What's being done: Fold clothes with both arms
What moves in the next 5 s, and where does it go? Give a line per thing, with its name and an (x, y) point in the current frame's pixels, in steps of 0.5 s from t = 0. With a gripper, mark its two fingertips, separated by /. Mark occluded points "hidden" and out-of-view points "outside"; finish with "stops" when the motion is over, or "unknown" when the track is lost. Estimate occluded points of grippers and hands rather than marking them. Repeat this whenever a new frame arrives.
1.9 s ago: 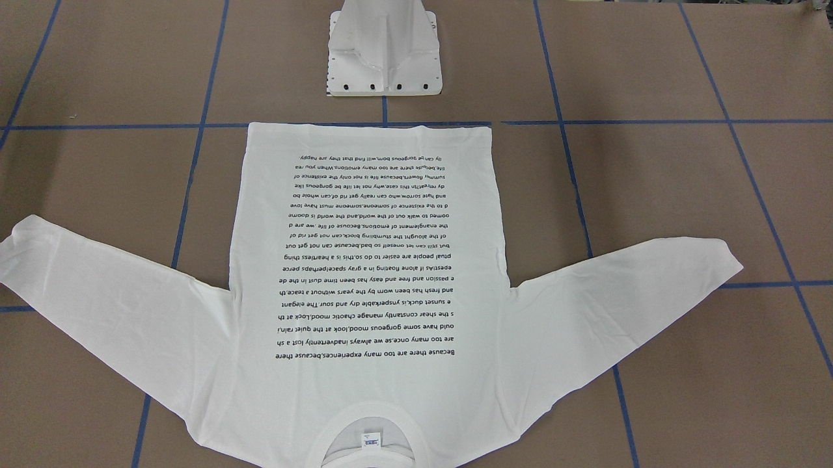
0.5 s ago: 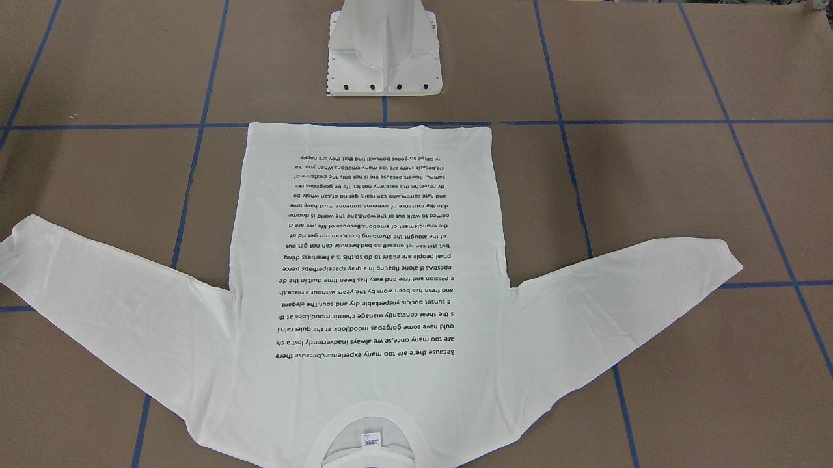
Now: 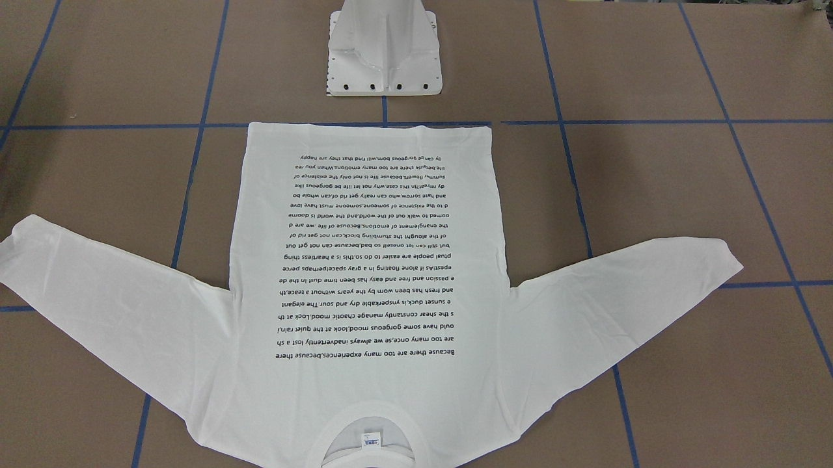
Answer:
white long-sleeved shirt with black text: (364, 309) (364, 309) (364, 309) (364, 309) (365, 309) (365, 309) (366, 309) (368, 310) (376, 311) (386, 310) (396, 310)
robot's right gripper: outside outside (11, 253)/outside (12, 260)/outside (10, 257)/outside (3, 260)/outside (5, 261)/(4, 261) (37, 242)/(36, 243) (90, 252)/(89, 252) (203, 269)/(202, 269) (330, 266)/(329, 267)

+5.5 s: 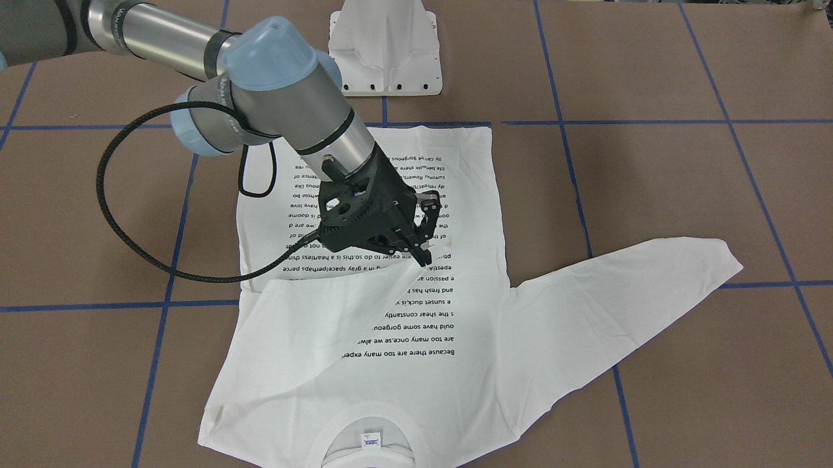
robot's left gripper: outside outside outside outside outside outside outside outside (821, 217)/(779, 218) (755, 224)/(722, 234) (754, 236)/(722, 248)
robot's right gripper: (426, 262)/(425, 262) (453, 271)/(451, 272) (465, 264)/(464, 265) (468, 246)/(467, 247) (471, 264)/(470, 264) (484, 283)/(482, 283) (509, 277)/(485, 284) (493, 261)/(441, 272) (354, 257)/(298, 267) (221, 237)/(160, 252) (176, 230)/(115, 246)

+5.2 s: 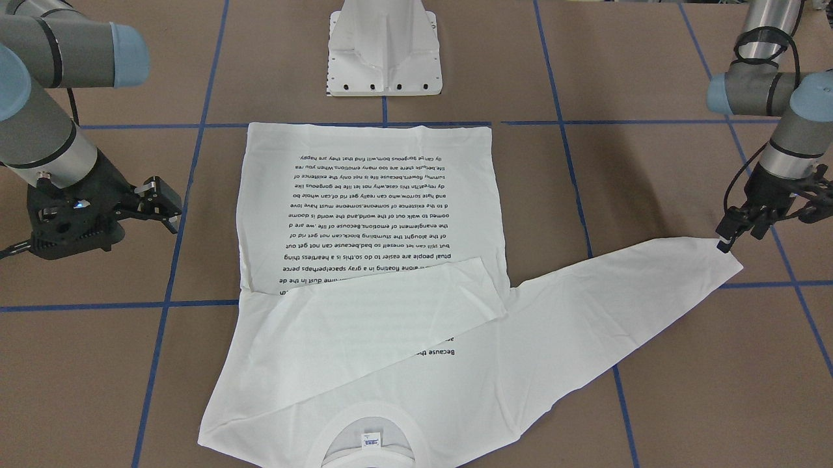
white long-sleeved shirt with black text: (405, 309) (405, 309) (405, 309) (405, 309) (405, 309) (404, 309) (404, 309) (401, 309) (393, 309) (382, 308) (374, 308)
robot's left gripper: (753, 240)/(721, 251) (733, 247)/(704, 257) (726, 248)/(704, 256) (726, 247)/(704, 254) (726, 247)/(706, 253) (723, 248)/(708, 253) (710, 250)/(709, 250) (681, 250)/(680, 250) (630, 266)/(628, 266) (554, 262)/(552, 262) (429, 256)/(428, 256)
robot's right gripper: (174, 229)/(113, 246) (173, 229)/(112, 245) (173, 227)/(112, 244) (172, 227)/(111, 244) (172, 229)/(112, 245) (173, 229)/(112, 246) (171, 229)/(110, 246) (145, 224)/(84, 238) (102, 205)/(40, 215) (63, 194)/outside (55, 194)/outside

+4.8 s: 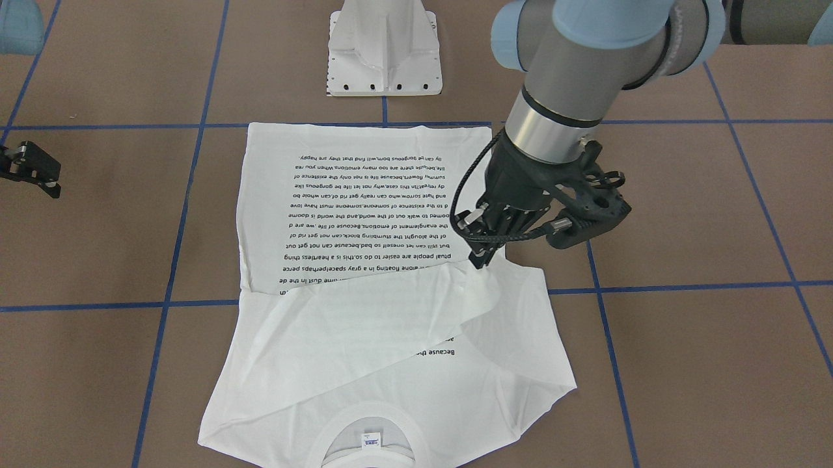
robot's left gripper: (480, 263)/(478, 264) (399, 231)/(397, 231) (376, 211)/(374, 211) (335, 228)/(333, 228) (302, 236)/(301, 236) (280, 219)/(278, 219) (295, 211)/(259, 218) (366, 207)/(321, 211) (446, 171)/(402, 169) (474, 152)/(430, 148) (476, 151)/(431, 147)
robot's right gripper: (56, 194)/outside (55, 194)/outside (57, 196)/outside (57, 199)/outside (56, 202)/outside (55, 204)/outside (63, 200)/(2, 206) (99, 197)/(43, 206) (192, 173)/(145, 178) (260, 138)/(218, 140) (274, 126)/(236, 127)

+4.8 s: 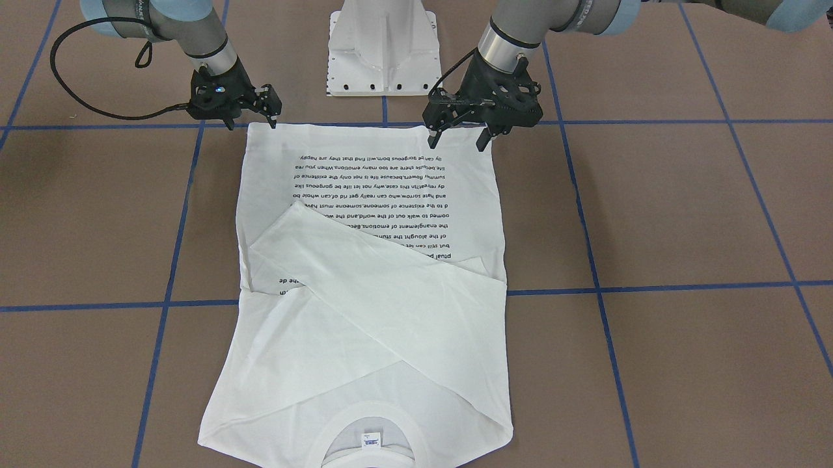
robot's left gripper: (476, 151)/(431, 147) (476, 151)/(431, 147) (476, 151)/(431, 147) (476, 151)/(432, 148) (476, 152)/(432, 149) (478, 152)/(434, 150) (507, 141)/(467, 144) (503, 118)/(466, 125) (500, 120)/(466, 128) (499, 128)/(468, 136) (496, 128)/(467, 135)
robot's right gripper: (273, 127)/(233, 128) (273, 126)/(237, 127) (272, 126)/(241, 126) (270, 127)/(244, 127) (260, 128)/(257, 128) (263, 126)/(261, 126) (263, 130)/(262, 131) (260, 135)/(259, 135) stops

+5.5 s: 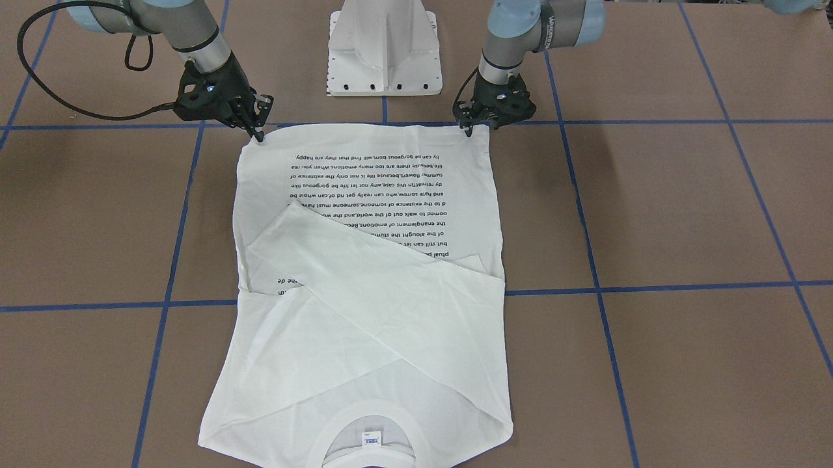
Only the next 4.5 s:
white long-sleeved shirt with black text: (366, 306) (366, 305) (366, 304) (367, 304) (368, 292) (368, 291) (367, 290) (366, 262) (364, 234) (363, 214)
robot's left gripper: (492, 129)/(467, 135) (485, 129)/(468, 133) (467, 128)/(464, 129) (460, 115)/(459, 115) (472, 95)/(470, 95) (474, 96)/(473, 97) (473, 98)/(472, 98) (469, 85)/(467, 85) (458, 51)/(456, 51) (455, 31)/(454, 31)
robot's right gripper: (260, 140)/(259, 140) (259, 141)/(257, 141) (256, 143)/(254, 143) (252, 141)/(251, 141) (244, 128)/(243, 128) (238, 127)/(237, 127) (229, 127)/(227, 127) (232, 107)/(230, 107) (231, 64)/(230, 65) (222, 37)/(220, 38)

